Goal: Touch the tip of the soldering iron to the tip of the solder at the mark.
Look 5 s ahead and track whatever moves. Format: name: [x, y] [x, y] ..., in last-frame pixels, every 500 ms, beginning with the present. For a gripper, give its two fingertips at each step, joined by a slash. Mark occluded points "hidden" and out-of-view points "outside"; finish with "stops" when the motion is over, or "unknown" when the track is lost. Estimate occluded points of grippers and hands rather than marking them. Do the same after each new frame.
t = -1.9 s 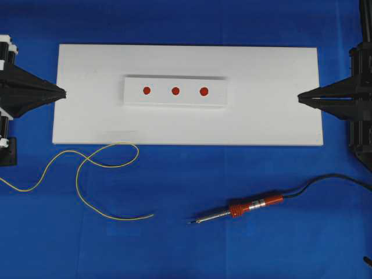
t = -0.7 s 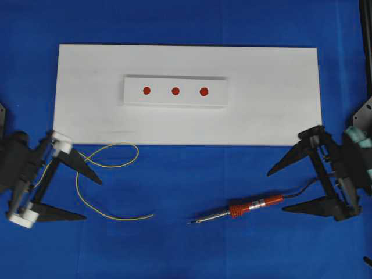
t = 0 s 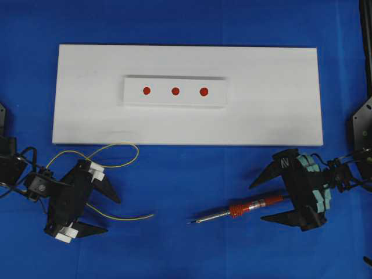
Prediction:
red-handled soldering iron: [243, 208] [243, 208] [246, 204] [251, 191] [255, 145] [243, 106] [235, 88] [233, 87] [233, 87] [231, 87] [211, 89]
yellow solder wire: [80, 176] [80, 176] [80, 174] [80, 168] [79, 151] [77, 142] [77, 138] [79, 135] stops
robot's left gripper: [118, 201]/[103, 234] [118, 210]/[111, 225] [114, 214]/[113, 217] [112, 210]/[111, 213] [118, 151]/[117, 155] [111, 109]/[112, 112] [110, 100]/[110, 103] [120, 100]/[120, 104] [123, 101]/[124, 104] stops
robot's right gripper: [266, 221]/[254, 184] [251, 216]/[246, 199] [250, 209]/[248, 205] [257, 197]/[256, 192] [262, 146]/[262, 141] [249, 102]/[250, 97] [237, 93]/[238, 88] [237, 92]/[238, 88] [237, 93]/[238, 88] [237, 93]/[237, 88] [215, 94]/[215, 89]

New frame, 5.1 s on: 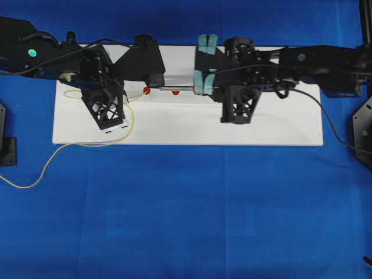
red-handled soldering iron: [204, 90] [200, 90] [196, 91] [196, 91] [196, 91] [196, 91] [196, 91] [196, 91] [196, 91] [199, 90] [217, 85]
yellow solder wire: [80, 133] [80, 133] [80, 133] [80, 133] [80, 133] [80, 133] [81, 133] [79, 134] [76, 137] stops
robot's left gripper: [123, 102]/[124, 104] [123, 101]/[124, 104] [123, 102]/[124, 105] [123, 101]/[124, 104] [122, 102]/[123, 104] [124, 101]/[125, 104] [124, 101]/[124, 104] [124, 101]/[125, 104] [115, 105]/[116, 108] [103, 104]/[104, 107] [103, 104]/[103, 107]
robot's right gripper: [209, 94]/[210, 89] [202, 95]/[203, 90] [201, 95]/[202, 91] [202, 96]/[203, 91] [202, 95]/[202, 91] [202, 96]/[203, 91] [202, 95]/[202, 91] [202, 95]/[202, 91] [202, 96]/[203, 91] [202, 95]/[202, 90] [226, 90]/[227, 85]

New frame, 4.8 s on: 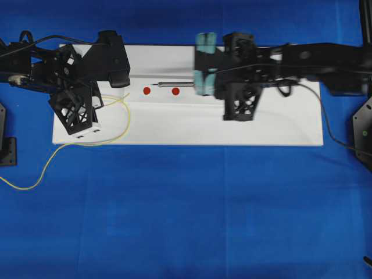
red-handled soldering iron: [207, 85] [231, 85] [232, 84] [234, 86] [234, 88] [231, 92] stops
yellow solder wire: [74, 138] [74, 138] [87, 134] stops
robot's left gripper: [103, 104]/[104, 107] [106, 103]/[107, 106] [148, 104]/[149, 107] [155, 100]/[156, 103] [155, 101]/[156, 104] stops
robot's right gripper: [210, 90]/[211, 85] [236, 91]/[237, 86] [237, 90]/[237, 85] [240, 92]/[241, 88] [239, 93]/[240, 88] [235, 98]/[236, 93] [232, 96]/[233, 92] stops

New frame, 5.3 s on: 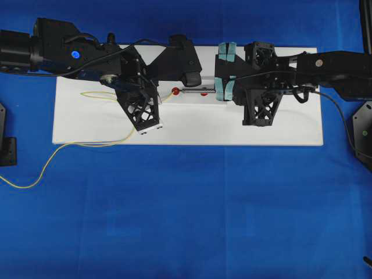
red-handled soldering iron: [228, 91] [228, 91] [228, 91] [228, 91] [232, 90] [253, 84] [268, 81] [269, 81] [269, 82] [267, 84] [263, 87]
yellow solder wire: [90, 133] [90, 133] [90, 133] [85, 134] [82, 135] [83, 134] [90, 133] [99, 131] stops
robot's left gripper: [154, 103]/[155, 106] [154, 103]/[155, 106] [155, 103]/[156, 106] [135, 100]/[136, 103] [128, 100]/[128, 103] [127, 100]/[128, 103] [161, 102]/[162, 105] [181, 105]/[182, 108] [183, 102]/[184, 105] stops
robot's right gripper: [232, 96]/[233, 92] [232, 96]/[233, 92] [232, 96]/[233, 92] [231, 96]/[232, 91] [232, 94]/[233, 89] [266, 89]/[267, 84] [271, 85]/[272, 80] [274, 87]/[274, 82] [273, 88]/[274, 84] [273, 89]/[274, 85] [266, 93]/[267, 89]

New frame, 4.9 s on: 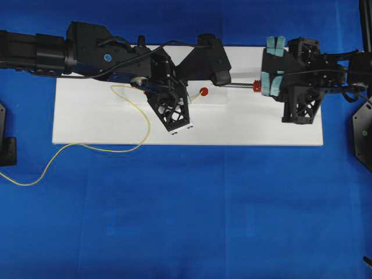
red-handled soldering iron: [265, 87] [255, 90] [255, 91] [255, 92] [255, 92] [255, 92] [255, 92] [255, 92] [256, 91] [267, 87] [286, 84]
yellow solder wire: [101, 131] [101, 131] [101, 131] [101, 131] [101, 131] [101, 131] [101, 131] [99, 132] [93, 135] [91, 136] [90, 137]
robot's left gripper: [184, 103]/[185, 106] [184, 103]/[185, 106] [184, 103]/[185, 106] [184, 103]/[185, 106] [184, 104]/[185, 106] [184, 103]/[185, 106] [183, 104]/[184, 106] [182, 103]/[183, 106] [158, 103]/[159, 106] [150, 104]/[151, 107] [147, 103]/[148, 106]
robot's right gripper: [269, 93]/[270, 88] [260, 95]/[261, 91] [260, 96]/[261, 92] [260, 97]/[261, 93] [260, 98]/[261, 93] [260, 98]/[261, 93] [260, 98]/[261, 93] [260, 98]/[261, 93] [260, 98]/[261, 93] [275, 92]/[275, 87] [289, 91]/[290, 86]

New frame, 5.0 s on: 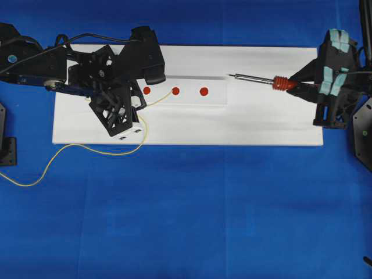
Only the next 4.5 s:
red-handled soldering iron: [287, 84] [284, 132] [270, 169] [257, 205] [254, 213] stops
yellow solder wire: [90, 137] [83, 155] [83, 166] [83, 177] [82, 176] stops
robot's left gripper: [147, 103]/[148, 106] [137, 159]/[137, 162] [132, 231]/[132, 234] [131, 227]/[131, 230] [132, 213]/[131, 245] [131, 186]/[126, 225] [120, 113]/[115, 156] [60, 92]/[54, 136] [44, 94]/[40, 134] unknown
robot's right gripper: [289, 91]/[290, 86] [287, 142]/[287, 137] [271, 208]/[269, 203] [259, 215]/[258, 210] [259, 227]/[255, 202] [267, 213]/[259, 173] [295, 127]/[297, 81] [323, 125]/[325, 82] [312, 138]/[311, 99] unknown

